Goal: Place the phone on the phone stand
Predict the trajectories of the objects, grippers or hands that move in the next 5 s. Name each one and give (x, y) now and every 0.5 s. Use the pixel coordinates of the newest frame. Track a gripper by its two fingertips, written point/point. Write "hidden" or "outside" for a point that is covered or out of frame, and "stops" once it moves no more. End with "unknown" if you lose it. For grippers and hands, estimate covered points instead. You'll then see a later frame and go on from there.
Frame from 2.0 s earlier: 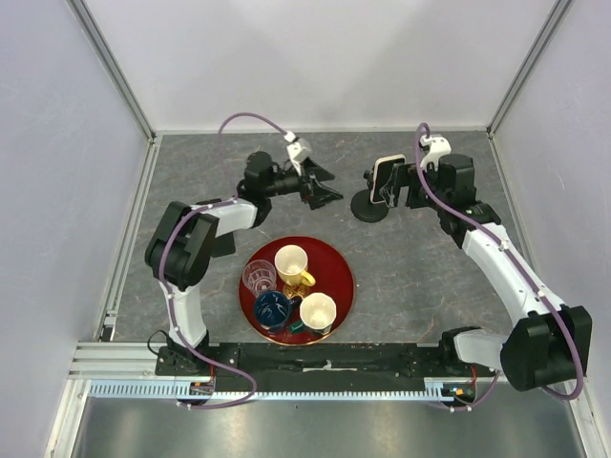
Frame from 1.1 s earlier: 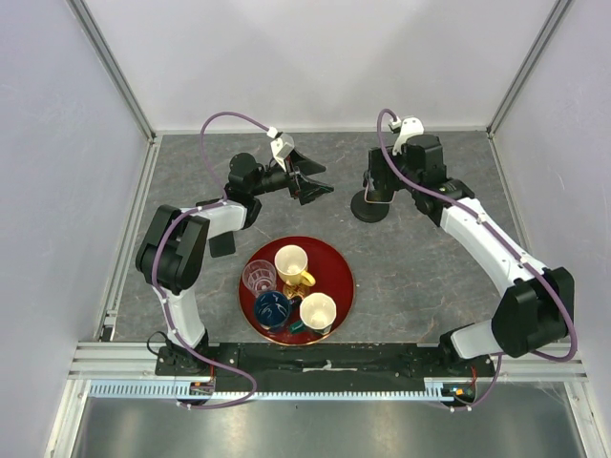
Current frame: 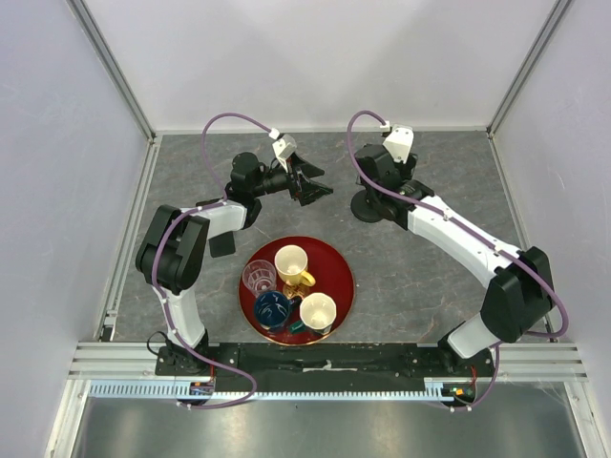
cream-cased phone: hidden hidden (390, 178) (391, 178) (392, 177) (393, 177) (394, 177) (394, 177) (394, 173) (426, 152) (446, 134)
black round-base phone stand: (370, 198) (370, 198) (370, 198) (371, 197) (372, 196) (373, 196) (373, 196) (373, 196) (373, 192) (417, 174) (438, 157)
robot's right gripper: (373, 169)/(399, 175) (376, 167)/(396, 170) (380, 163)/(414, 154) (377, 177)/(401, 157) (380, 175)/(404, 156) (382, 173)/(406, 156) (384, 170)/(408, 152) (380, 175)/(400, 156) (383, 168)/(404, 156) (421, 141)/(450, 140) (445, 113)/(474, 114)

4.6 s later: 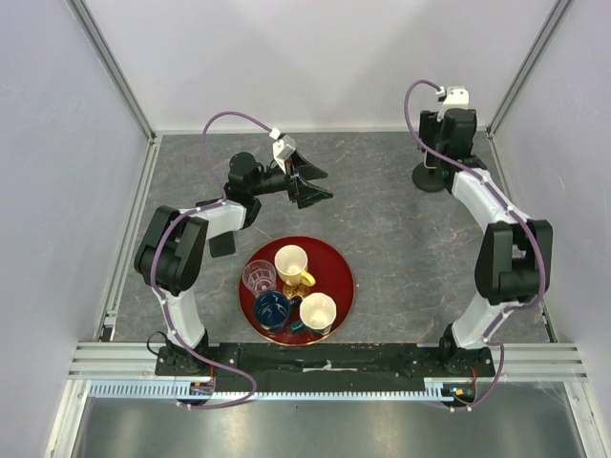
cream-cased phone: (436, 145) (450, 129) (463, 114) (464, 113) stops
black round-base phone stand: (431, 168) (441, 152) (451, 137) stops
black folding phone stand: (218, 229) (218, 229) (218, 229) (218, 229) (218, 229) (218, 229) (218, 229) (218, 229) (218, 229) (228, 226) (261, 217)
robot's left gripper: (328, 175)/(333, 194) (330, 174)/(334, 193) (332, 176)/(335, 194) (332, 177)/(336, 195) (335, 178)/(338, 196) (330, 180)/(336, 199) (233, 194)/(261, 194) (193, 224)/(223, 214) (197, 214)/(226, 207) (200, 207)/(221, 203) (241, 194)/(263, 191)
robot's right gripper: (429, 132)/(458, 131) (452, 107)/(480, 108) (458, 98)/(485, 98) (455, 98)/(484, 98) (459, 83)/(492, 83) (441, 54)/(478, 63) (316, 162)/(347, 162) (285, 177)/(314, 167) (303, 172)/(331, 164) (308, 169)/(336, 163) (311, 167)/(340, 162)

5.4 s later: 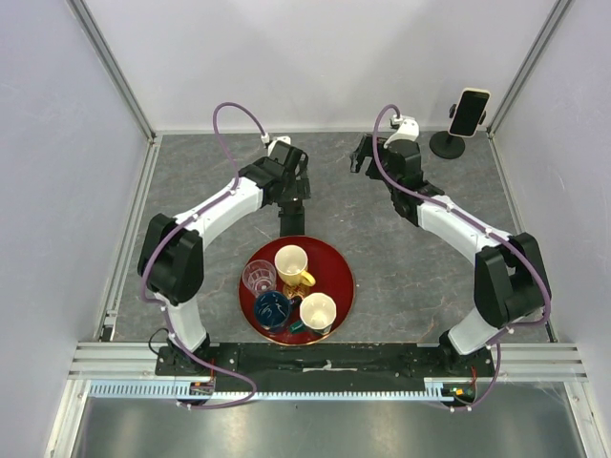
black folding phone stand: (291, 209) (291, 209) (291, 209) (291, 209) (291, 209) (291, 209) (297, 207) (366, 183) (408, 155) (408, 144) (408, 142)
robot's left gripper: (275, 196)/(303, 193) (217, 180)/(248, 170) (176, 197)/(204, 185) (176, 196)/(202, 184) (177, 195)/(202, 184) (178, 195)/(202, 184) (180, 195)/(203, 184) (184, 194)/(207, 184) (194, 195)/(215, 187) (200, 196)/(219, 189) (200, 197)/(224, 188)
robot's right gripper: (351, 155)/(381, 159) (315, 161)/(346, 167) (260, 182)/(293, 182) (272, 187)/(304, 187) (279, 188)/(308, 189) (277, 189)/(305, 189) (281, 186)/(304, 186) (365, 157)/(387, 157) (403, 131)/(424, 132) (400, 120)/(420, 119) (397, 126)/(426, 125)

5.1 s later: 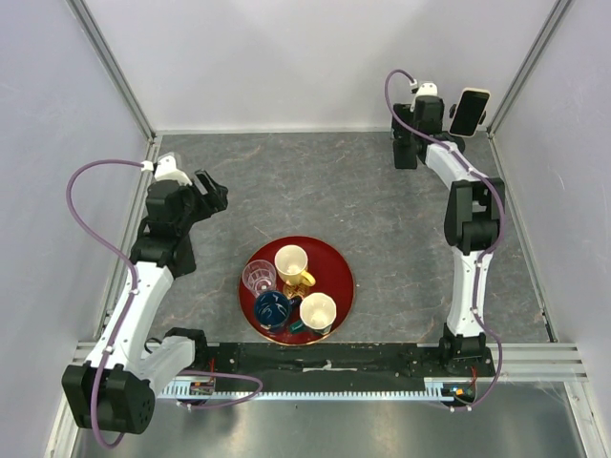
black phone: (179, 252) (179, 252) (179, 252) (179, 252) (199, 246) (200, 246) (201, 246) (198, 239) (188, 231) (179, 222) (177, 220)
robot's left gripper: (200, 197)/(224, 188) (177, 230)/(205, 215) (144, 256)/(165, 233) (158, 251)/(174, 228) (183, 248)/(206, 230) (186, 248)/(210, 235) (187, 247)/(209, 235) (183, 229)/(204, 215) (188, 211)/(188, 211) (172, 235)/(187, 211) (169, 216)/(175, 190)
robot's right gripper: (399, 128)/(427, 127) (343, 118)/(374, 111) (340, 138)/(367, 123) (342, 143)/(368, 123) (343, 140)/(370, 120) (344, 140)/(371, 120) (344, 139)/(371, 120) (307, 126)/(332, 112) (249, 206)/(258, 182) (244, 201)/(255, 176) (248, 199)/(260, 173)

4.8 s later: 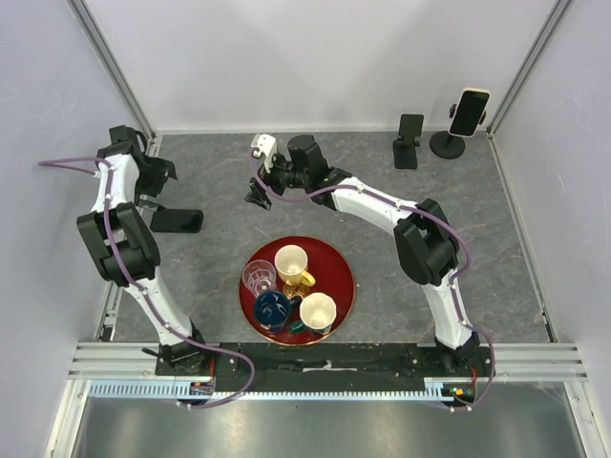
black phone: (177, 220) (177, 220) (177, 221) (177, 222) (174, 224) (172, 228) (174, 229) (177, 230) (180, 232) (186, 226) (193, 214)
robot's left gripper: (165, 208)/(174, 181) (177, 228)/(182, 205) (180, 234)/(184, 212) (182, 237)/(184, 214) (181, 232)/(182, 219) (179, 239)/(180, 222) (179, 243)/(182, 220) (179, 239)/(181, 221) (185, 243)/(187, 223) (194, 236)/(196, 215) (200, 226)/(201, 206)
robot's right gripper: (247, 199)/(258, 173) (250, 198)/(262, 172) (251, 198)/(263, 171) (252, 198)/(264, 171) (252, 197)/(264, 171) (253, 198)/(265, 172) (253, 198)/(265, 172) (252, 197)/(264, 171) (249, 196)/(262, 170) (232, 207)/(244, 183) (209, 221)/(222, 202)

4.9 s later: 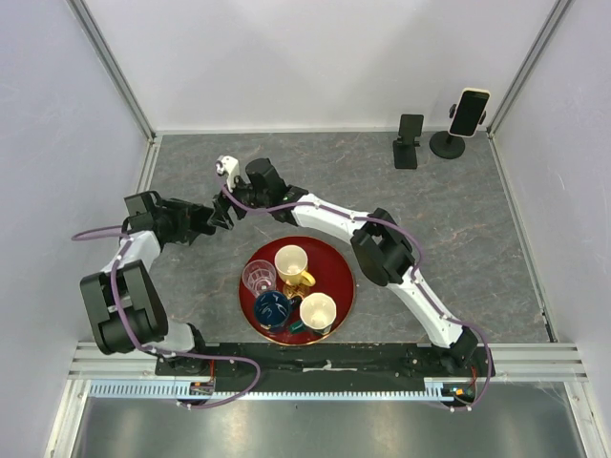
black phone: (192, 216) (199, 202) (208, 183) (251, 150) (240, 146) (236, 145) (232, 148) (228, 154) (227, 160) (233, 165) (238, 169)
robot's left gripper: (199, 228)/(200, 207) (205, 214)/(207, 194) (210, 202)/(217, 181) (207, 163)/(212, 156) (220, 161)/(221, 158) (228, 164)/(227, 161) (228, 165)/(227, 161) (228, 164)/(227, 162) (227, 163)/(227, 163) (227, 166)/(227, 166) (240, 173)/(240, 173)
robot's right gripper: (210, 222)/(222, 202) (207, 209)/(214, 202) (215, 193)/(216, 191) (271, 151)/(273, 151) (248, 156)/(249, 156) (248, 155)/(248, 155) (244, 156)/(244, 156) (239, 162)/(240, 162) (235, 168)/(236, 168) (231, 145)/(248, 142) (218, 165)/(244, 149)

